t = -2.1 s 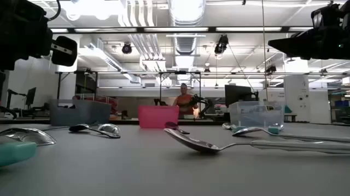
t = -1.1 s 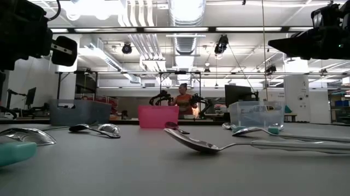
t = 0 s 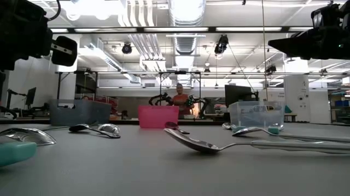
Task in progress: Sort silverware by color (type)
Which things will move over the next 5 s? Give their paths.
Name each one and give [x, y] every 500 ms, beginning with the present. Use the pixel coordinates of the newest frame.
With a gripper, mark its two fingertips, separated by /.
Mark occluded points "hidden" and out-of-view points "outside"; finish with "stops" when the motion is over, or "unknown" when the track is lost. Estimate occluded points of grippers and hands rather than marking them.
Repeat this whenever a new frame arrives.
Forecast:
robot's left gripper: [42, 26]/[42, 26] [42, 26]/[42, 26] [42, 26]/[42, 26] [42, 26]/[42, 26] [42, 26]/[42, 26] [42, 26]/[42, 26] [42, 26]/[42, 26] [42, 26]/[42, 26] [46, 14]/[46, 14] outside outside
robot's right gripper: [266, 54]/[265, 54] [266, 54]/[265, 54] [266, 54]/[265, 54] [266, 54]/[265, 54] [266, 54]/[265, 54] [266, 54]/[265, 54] [266, 54]/[265, 54] [266, 54]/[265, 54] [266, 54]/[265, 54] [261, 54]/[261, 56] [250, 54]/[250, 55]

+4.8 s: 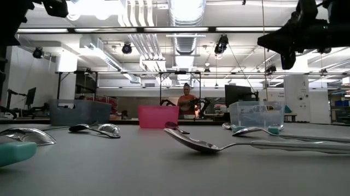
robot's left gripper: outside outside outside outside [106, 16]/[106, 16] stops
robot's right gripper: [253, 52]/[253, 54] [250, 56]/[250, 58] [256, 67]/[257, 69] [236, 67]/[238, 68] [252, 80]/[253, 81] [277, 87]/[278, 88] [224, 86]/[225, 87] [191, 100]/[193, 101] [189, 100]/[191, 100] [185, 99]/[194, 101] [175, 110]/[188, 112]

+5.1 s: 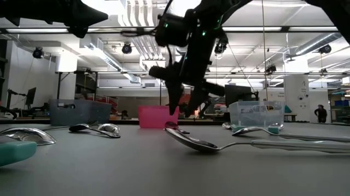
small metal spoon: [177, 128] [177, 128] [178, 128] [173, 122] [159, 104] [158, 84] [188, 75] [221, 74] [233, 73] [244, 89] [251, 101]
robot's right gripper: [173, 116]/[186, 119] [173, 133]/[184, 133] [178, 132]/[178, 132] [175, 125]/[175, 125] [162, 105]/[162, 105] [159, 85]/[159, 85] [190, 79]/[190, 79] [221, 73]/[221, 73] [236, 70]/[236, 70] [249, 88]/[249, 88] [251, 101]/[251, 101]

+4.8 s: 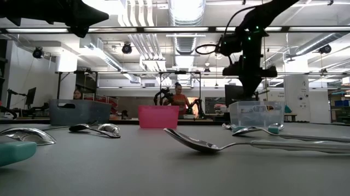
small metal spoon: [250, 97] [251, 106] [253, 113] [254, 119] [253, 121] [252, 121] [252, 121] [253, 122] stops
robot's left gripper: [109, 18]/[109, 18] [109, 18]/[109, 18] [109, 18]/[109, 18] [109, 18]/[109, 18] [109, 18]/[109, 18] [109, 18]/[109, 18] [109, 18]/[109, 18] [109, 18]/[109, 18] [108, 47]/[108, 47] [103, 57]/[103, 57] [98, 32]/[98, 32]
robot's right gripper: [249, 98]/[249, 98] [249, 105]/[249, 105] [251, 115]/[251, 115] [253, 120]/[253, 120] [252, 124]/[252, 124] [251, 124]/[252, 124] [249, 123]/[253, 123] [244, 111]/[248, 111] [236, 82]/[238, 82] [227, 63]/[228, 64] [219, 59]/[220, 60]

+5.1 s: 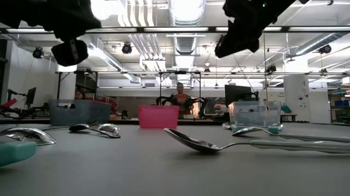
robot's left gripper: [97, 24]/[97, 24] [96, 4]/[96, 4] [49, 5]/[49, 5] outside outside outside outside [5, 61]/outside [14, 98]/outside [9, 129]/outside [0, 140]/outside
robot's right gripper: [216, 56]/[217, 57] [211, 56]/[211, 57] [211, 64]/[211, 65] [209, 66]/[209, 66] [212, 60]/[212, 60] [197, 30]/[197, 31] [203, 32]/[203, 32] [204, 35]/[204, 35] stops

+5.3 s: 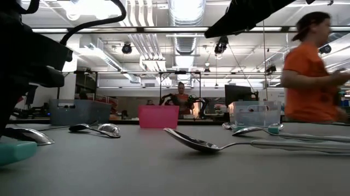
spoon with teal and white handle: [11, 137] [32, 88] [84, 19] [111, 8] [128, 10] [148, 12] [178, 12] [193, 12] [215, 12] [234, 34] [195, 48]
robot's left gripper: outside [20, 99]/[20, 99] outside outside outside outside outside outside outside [186, 6]/outside [153, 15]/[156, 11]
robot's right gripper: [205, 36]/[205, 37] [205, 36]/[204, 36] [201, 19]/[200, 21] outside outside outside outside outside outside outside [195, 11]/[195, 11]

